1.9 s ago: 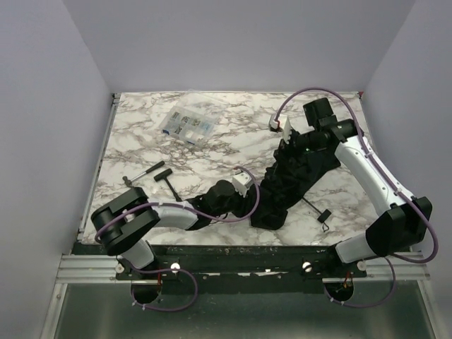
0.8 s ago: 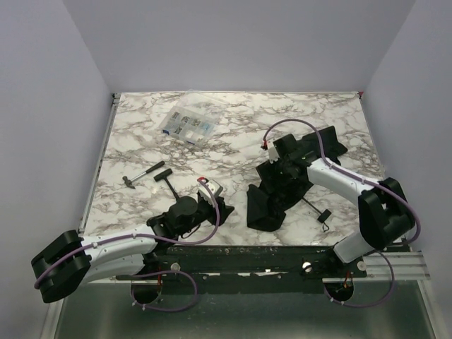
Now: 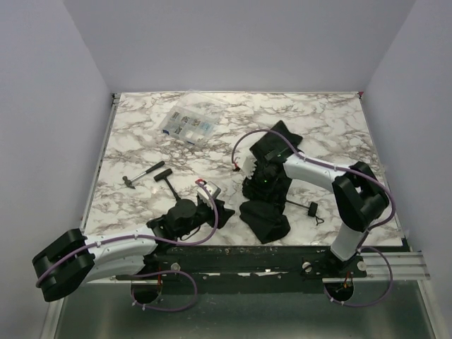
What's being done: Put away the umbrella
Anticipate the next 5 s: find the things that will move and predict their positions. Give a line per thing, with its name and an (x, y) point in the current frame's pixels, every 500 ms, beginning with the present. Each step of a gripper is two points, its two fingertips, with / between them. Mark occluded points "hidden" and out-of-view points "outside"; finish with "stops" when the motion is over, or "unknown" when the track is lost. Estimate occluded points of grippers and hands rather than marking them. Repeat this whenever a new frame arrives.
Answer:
black umbrella: (270, 182) (261, 182) (261, 182) (261, 182) (260, 183) (263, 177) (258, 158) (264, 185) (267, 182) (265, 179) (259, 167)
robot's left gripper: (225, 203)/(234, 210) (213, 192)/(228, 204) (203, 193)/(221, 207) (206, 197)/(223, 211) (207, 197)/(224, 212) (206, 195)/(223, 210) (201, 187)/(219, 204) (202, 187)/(220, 204) (204, 188)/(221, 205) (206, 190)/(223, 206) (206, 172)/(222, 178)
robot's right gripper: (258, 199)/(261, 191) (257, 182)/(260, 157) (295, 197)/(296, 179) (290, 198)/(290, 187) (283, 195)/(283, 194) (283, 169)/(283, 169) (288, 143)/(288, 143) (287, 186)/(287, 186) (288, 193)/(289, 189) (284, 188)/(284, 188) (286, 163)/(286, 163)

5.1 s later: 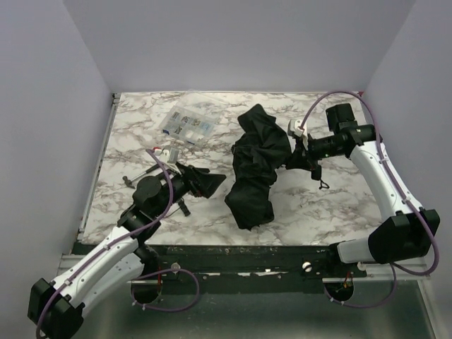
black umbrella: (258, 165) (254, 170) (250, 175) (248, 175) (248, 166) (247, 158) (259, 127) (278, 80) (284, 84) (288, 92) (289, 96)
robot's left gripper: (209, 170)/(224, 175) (229, 169)/(239, 168) (241, 169)/(246, 166) (244, 158)/(244, 158) (242, 150)/(242, 150) (239, 147)/(239, 147) (236, 140)/(238, 142) (176, 130)/(193, 140) (206, 141)/(220, 163) (231, 148)/(239, 177) (229, 148)/(236, 163)
robot's right gripper: (286, 165)/(286, 165) (282, 166)/(282, 166) (277, 171)/(277, 171) (275, 171)/(275, 171) (272, 181)/(272, 176) (273, 170)/(273, 164) (276, 158)/(276, 157) (303, 98)/(304, 97) (313, 99)/(313, 98) (316, 104)/(316, 103) (316, 105)/(316, 105)

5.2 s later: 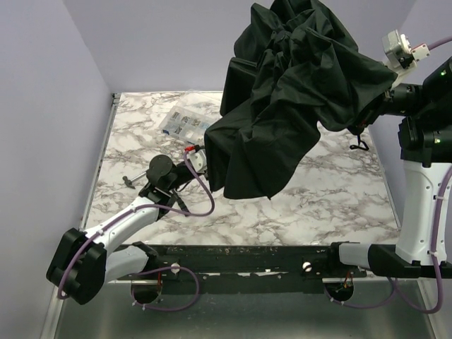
black umbrella: (290, 97) (284, 120) (272, 69) (269, 68) (282, 96) (286, 92) (300, 48) (300, 46) (311, 86) (296, 128) (276, 154)
robot's left gripper: (231, 151)/(232, 154) (214, 136)/(214, 136) (208, 145)/(208, 145) (195, 138)/(195, 138) (188, 132)/(188, 132) (180, 122)/(180, 122) (218, 159)/(218, 159) (217, 158)/(217, 158) (196, 110)/(196, 110) (198, 114)/(198, 114) (199, 135)/(199, 135)
robot's right gripper: (316, 106)/(316, 105) (308, 127)/(308, 126) (298, 92)/(298, 92) (299, 73)/(299, 72) (304, 100)/(304, 99) (313, 106)/(313, 105) (333, 61)/(333, 61) (334, 59)/(334, 59) (330, 100)/(330, 99) (322, 122)/(322, 121) (300, 162)/(300, 162)

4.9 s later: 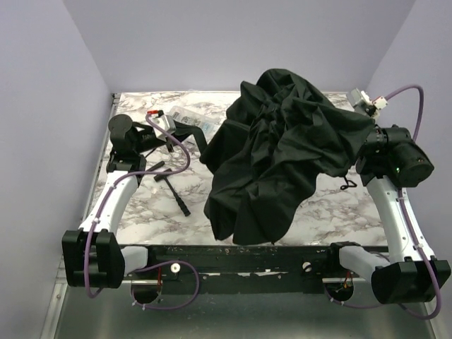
black umbrella: (278, 153) (272, 160) (269, 163) (255, 165) (241, 168) (246, 154) (232, 126) (223, 83) (204, 95) (215, 135) (218, 143)
robot's left gripper: (198, 128)/(198, 128) (195, 156)/(195, 156) (181, 155)/(181, 155) (195, 131)/(195, 131) (214, 120)/(214, 120) (204, 116)/(204, 116) (199, 98)/(199, 98) (181, 71)/(181, 71) (172, 75)/(172, 75) (178, 106)/(178, 106) (173, 120)/(173, 120)
robot's right gripper: (302, 157)/(302, 157) (296, 161)/(296, 160) (297, 165)/(297, 164) (295, 174)/(294, 173) (269, 166)/(268, 166) (269, 158)/(268, 157) (257, 129)/(256, 129) (244, 87)/(244, 87) (228, 100)/(228, 99) (234, 137)/(234, 136) (238, 144)/(238, 144)

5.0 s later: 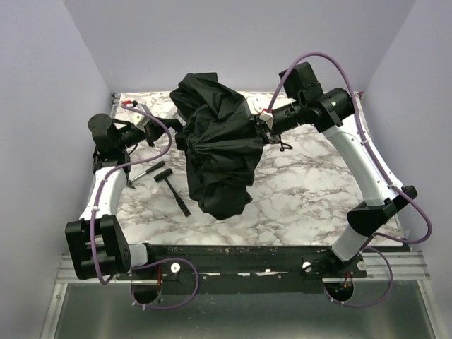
black umbrella: (218, 143) (219, 142) (220, 150) (220, 143) (225, 141) (226, 152) (221, 166) (218, 177) (220, 182) (226, 183) (231, 181)
robot's left gripper: (173, 120)/(173, 120) (167, 120)/(167, 120) (166, 120)/(166, 120) (158, 136)/(158, 136) (153, 146)/(153, 146) (153, 146)/(153, 146) (160, 129)/(160, 129) (178, 118)/(178, 118) (197, 120)/(197, 120) (210, 126)/(210, 126) (234, 123)/(234, 123)
robot's right gripper: (238, 144)/(238, 144) (240, 142)/(240, 141) (243, 149)/(243, 148) (242, 143)/(242, 142) (248, 142)/(248, 141) (249, 150)/(249, 149) (242, 166)/(242, 166) (239, 181)/(239, 180) (239, 186)/(239, 185) (249, 185)/(249, 184) (259, 185)/(259, 185)

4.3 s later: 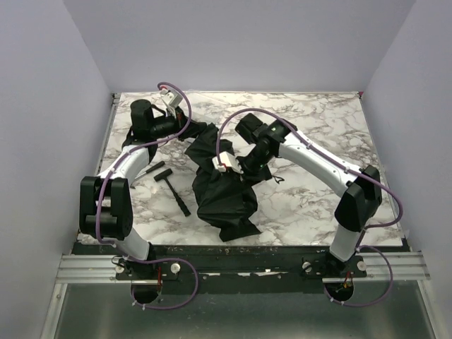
black umbrella: (224, 184) (229, 182) (233, 179) (236, 178) (235, 179) (233, 179) (232, 179) (232, 179) (232, 180) (233, 183) (236, 188)
robot's left gripper: (204, 126)/(204, 126) (225, 119)/(225, 119) (238, 124)/(238, 124) (241, 131)/(241, 131) (236, 143)/(236, 143) (239, 140)/(239, 140) (238, 139)/(238, 139) (237, 139)/(237, 139) (237, 118)/(237, 118) (223, 92)/(240, 103) (208, 126)/(219, 151)
robot's right gripper: (244, 188)/(244, 187) (257, 185)/(257, 184) (259, 188)/(259, 188) (251, 187)/(251, 187) (249, 192)/(249, 192) (249, 186)/(251, 193) (264, 172)/(267, 160) (252, 204)/(254, 183) (254, 190)/(255, 181) (253, 188)/(253, 188) (260, 193)/(260, 193)

